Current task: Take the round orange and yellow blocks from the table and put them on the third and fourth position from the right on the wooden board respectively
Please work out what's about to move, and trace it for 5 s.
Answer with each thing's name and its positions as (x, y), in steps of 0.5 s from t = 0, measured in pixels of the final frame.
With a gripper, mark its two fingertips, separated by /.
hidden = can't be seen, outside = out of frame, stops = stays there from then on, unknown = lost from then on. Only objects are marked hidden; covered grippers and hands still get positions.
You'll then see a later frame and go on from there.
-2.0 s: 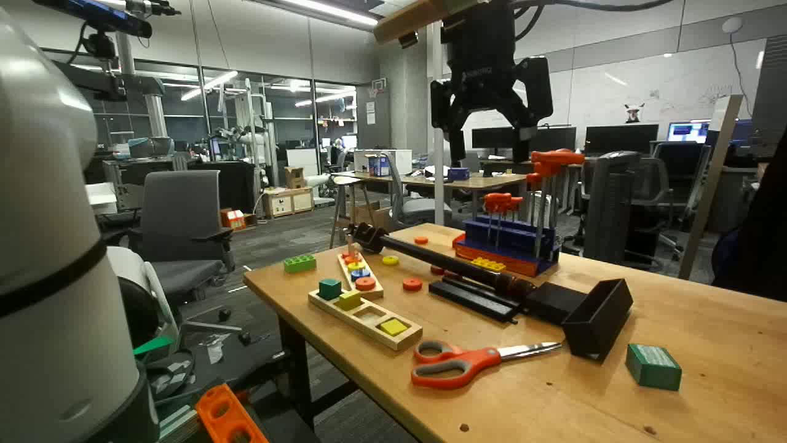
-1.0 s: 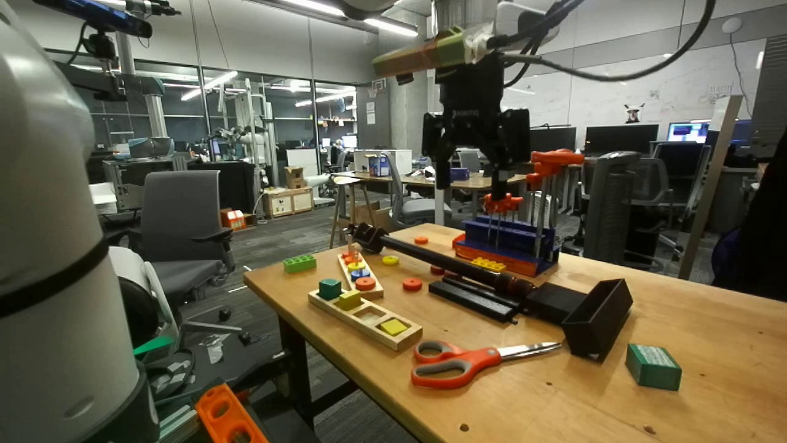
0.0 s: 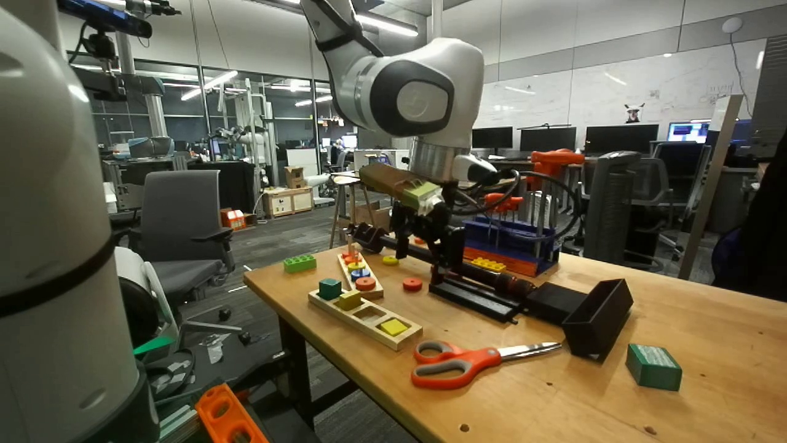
gripper: (435, 284)/(402, 261) (440, 295)/(408, 274) (438, 296)/(409, 277) (437, 295)/(411, 279) (436, 291)/(411, 279) (436, 291)/(413, 277) (432, 291)/(410, 276) (417, 291)/(398, 274) (422, 290)/(401, 273) (422, 292)/(405, 278) (419, 290)/(409, 281)

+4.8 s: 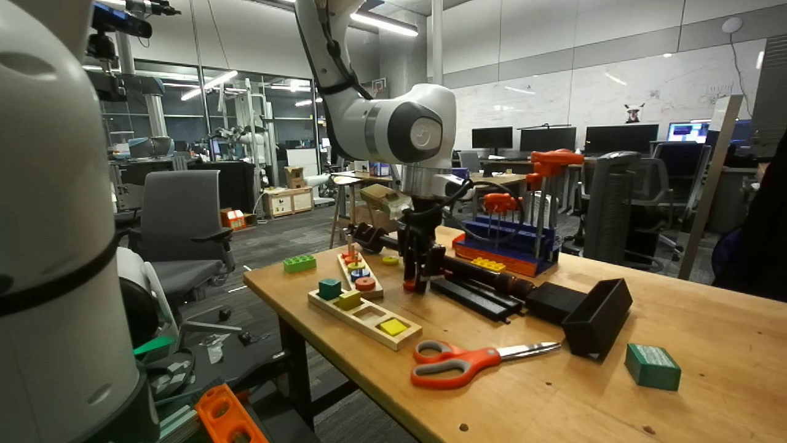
round orange block: (412, 284) (409, 283) (400, 271) (390, 258) (375, 249) (363, 247) (357, 248) stops
gripper: (420, 291)/(409, 282) (416, 288)/(406, 280) (403, 280)/(393, 273) (399, 266)/(388, 260) (386, 252)/(375, 247) (370, 250)/(360, 245) (366, 252)/(356, 247) (364, 254)/(354, 249) (362, 258)/(352, 252) (367, 258)/(357, 253) (369, 258)/(359, 253)

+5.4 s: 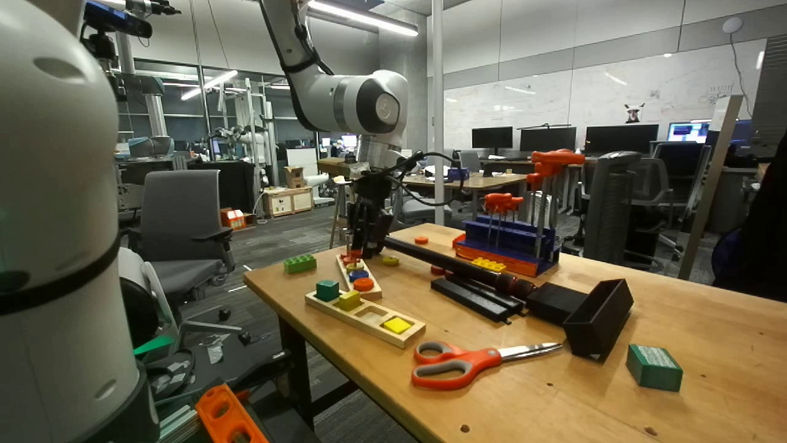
round orange block: (357, 253) (354, 253) (353, 253) (348, 253) stops
gripper: (367, 259)/(357, 253) (365, 259)/(355, 254) (364, 259)/(354, 254) (359, 258)/(349, 253) (355, 258)/(345, 253) (350, 256)/(340, 251) (348, 256)/(338, 252) (349, 258)/(338, 254) (351, 259)/(340, 254) stops

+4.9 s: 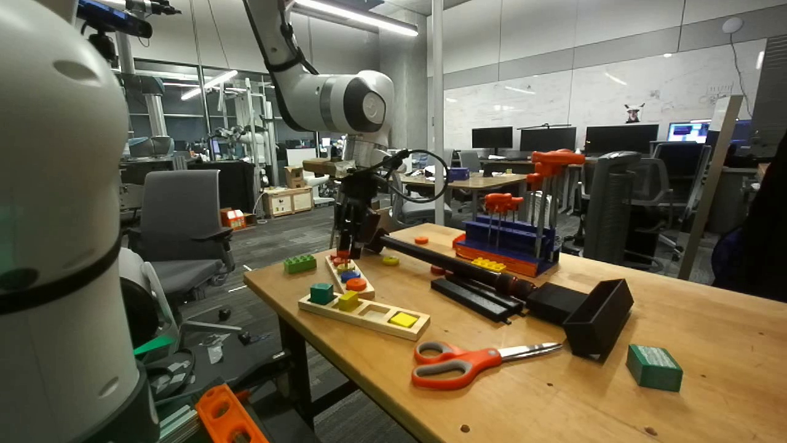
round orange block: (344, 253) (344, 254) (344, 255) (342, 255) (340, 255) (339, 255) (337, 256) (335, 258) (333, 261) stops
gripper: (355, 259)/(345, 254) (356, 258)/(346, 254) (355, 258)/(346, 254) (353, 258)/(342, 254) (352, 258)/(342, 254) (351, 259)/(341, 254) (349, 259)/(339, 255) (345, 265)/(335, 260) (343, 269)/(332, 263) (352, 266)/(330, 256) (370, 252)/(346, 244)

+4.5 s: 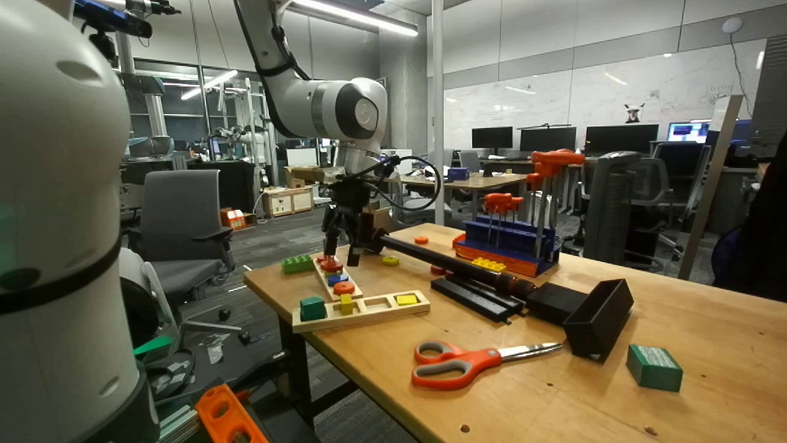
gripper: (353, 266)/(331, 256) (371, 251)/(347, 243) (377, 265)/(348, 258) (380, 266)/(349, 264) (389, 262)/(359, 258) (387, 261)/(360, 254) (389, 259)/(362, 251) (389, 267)/(362, 258) (394, 266)/(367, 257) (400, 267)/(372, 258) (404, 268)/(376, 259)

